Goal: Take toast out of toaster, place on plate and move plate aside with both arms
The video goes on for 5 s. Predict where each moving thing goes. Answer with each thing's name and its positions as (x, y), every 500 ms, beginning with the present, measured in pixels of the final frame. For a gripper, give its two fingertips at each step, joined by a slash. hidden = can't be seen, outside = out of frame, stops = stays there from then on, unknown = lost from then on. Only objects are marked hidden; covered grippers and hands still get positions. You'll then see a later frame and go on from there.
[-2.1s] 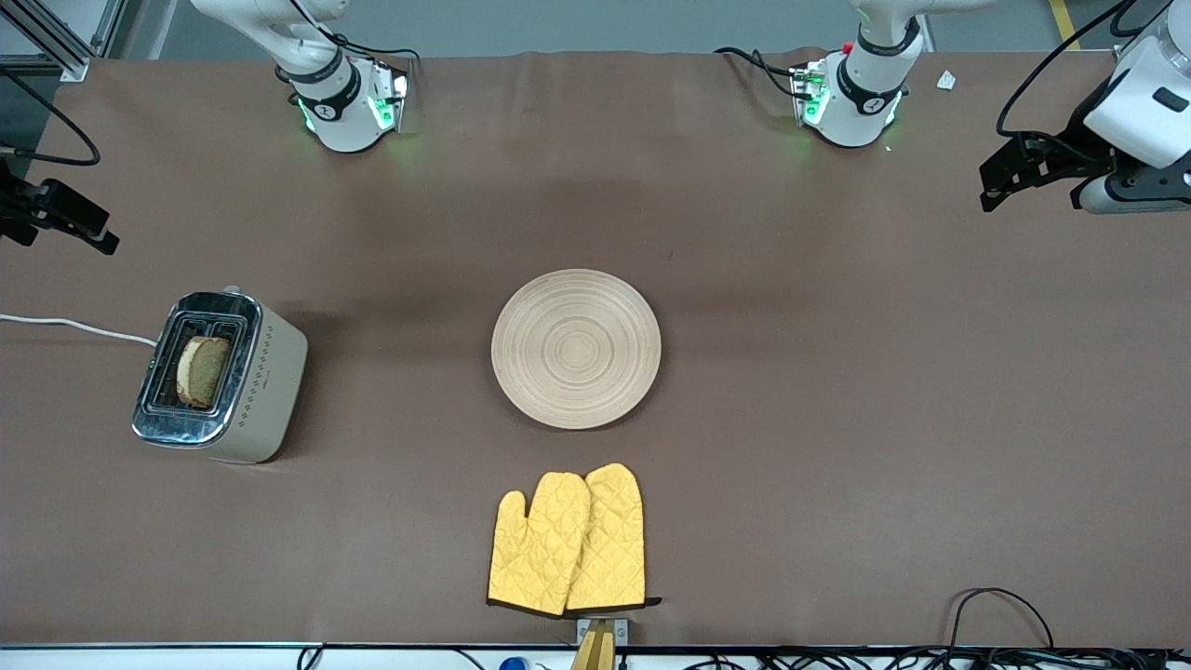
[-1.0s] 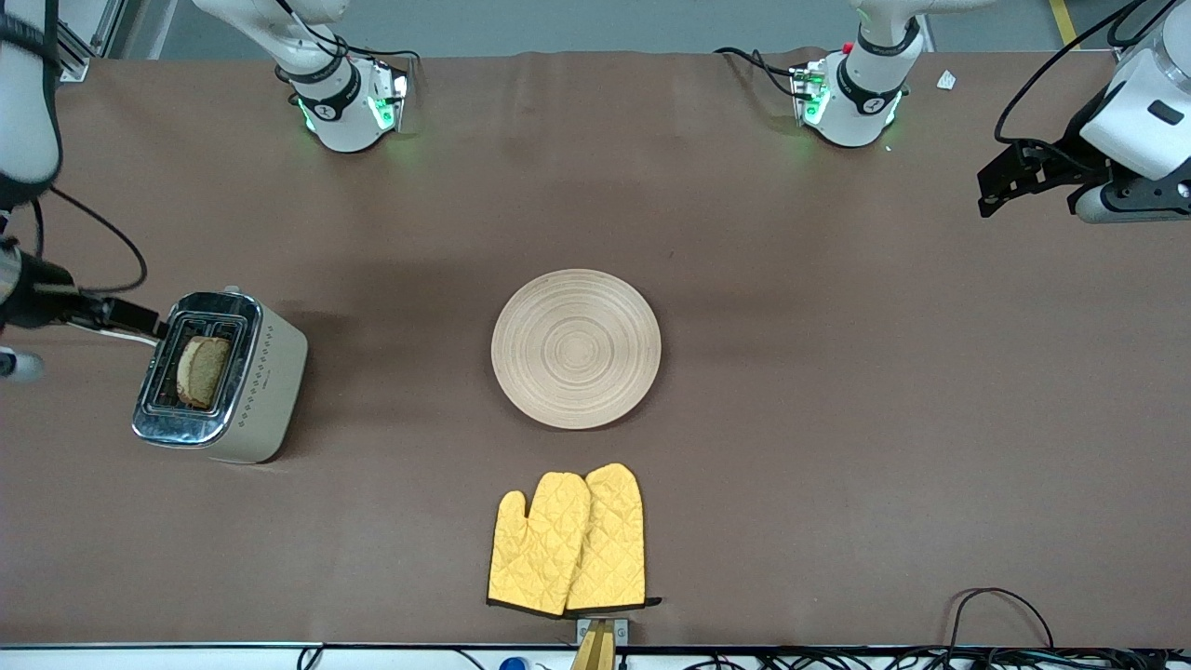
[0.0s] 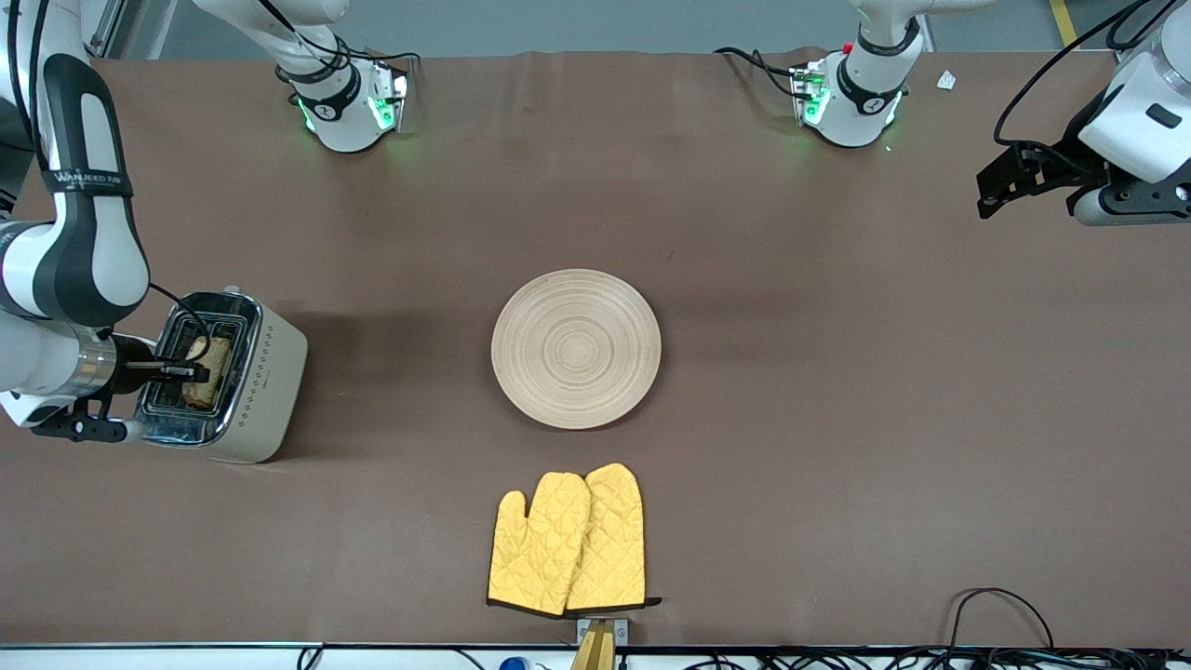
slice of toast: (208, 370) (232, 362) (273, 349) (410, 330) (495, 338) (578, 346) (576, 350) (555, 352) stops
robot's left gripper: (985, 211)/(1066, 209) (985, 211)/(1067, 209) (985, 208)/(1067, 206) (985, 207)/(1067, 205) (985, 208)/(1067, 205) (984, 209)/(1065, 207) (982, 211)/(1063, 209) (982, 212)/(1063, 210) (963, 216)/(1040, 216) (884, 272)/(944, 276) (793, 317)/(835, 329)
robot's right gripper: (191, 373)/(205, 374) (182, 364)/(186, 364) (241, 343)/(246, 343) (385, 328)/(389, 328) (517, 342)/(520, 342) (576, 342)/(579, 343) (503, 362)/(533, 360) (407, 361)/(457, 353) (253, 352)/(314, 354) (138, 338)/(204, 339) (58, 318)/(134, 319)

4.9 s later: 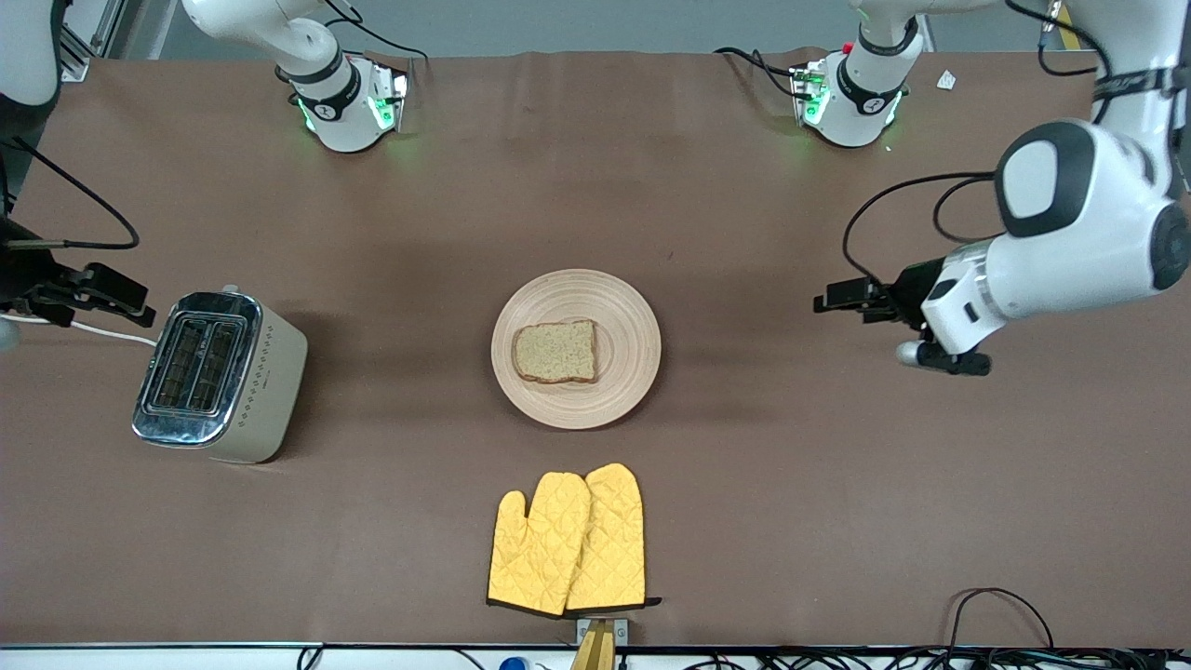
slice of toast: (555, 352) (555, 352) (555, 352) (555, 352) (555, 352) (555, 353) (600, 378) (696, 402) (776, 399) (839, 397) (841, 398)
round wooden plate: (577, 348) (577, 348) (577, 348) (577, 348) (577, 348) (577, 349) (621, 377) (718, 401) (798, 397) (862, 395) (862, 396)
robot's left gripper: (815, 306)/(861, 317) (726, 341)/(756, 355) (674, 342)/(692, 355) (655, 338)/(668, 349) (647, 339)/(658, 347) (649, 344)/(651, 346) (682, 375)/(684, 376) (847, 389)/(849, 390) (941, 378)/(942, 379) (937, 376)/(939, 378) (979, 400)/(996, 408)
robot's right gripper: (73, 319)/(148, 320) (53, 302)/(130, 302) (52, 301)/(129, 302) (68, 303)/(141, 301) (63, 296)/(137, 293) (53, 283)/(130, 280) (42, 278)/(120, 274) (37, 279)/(116, 277) (31, 264)/(112, 263) stops

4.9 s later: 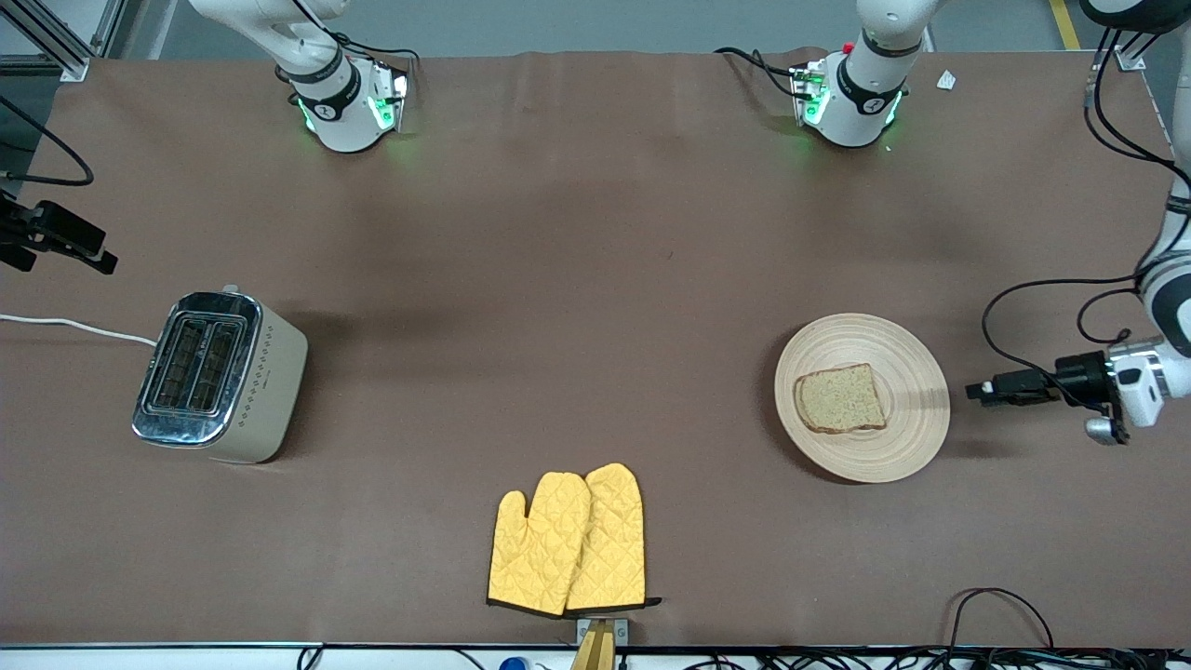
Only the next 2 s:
robot's left gripper: (972, 396)/(986, 403) (1002, 409)/(1042, 417) (995, 359)/(1055, 362) (1008, 311)/(1085, 313) (998, 251)/(1076, 250)

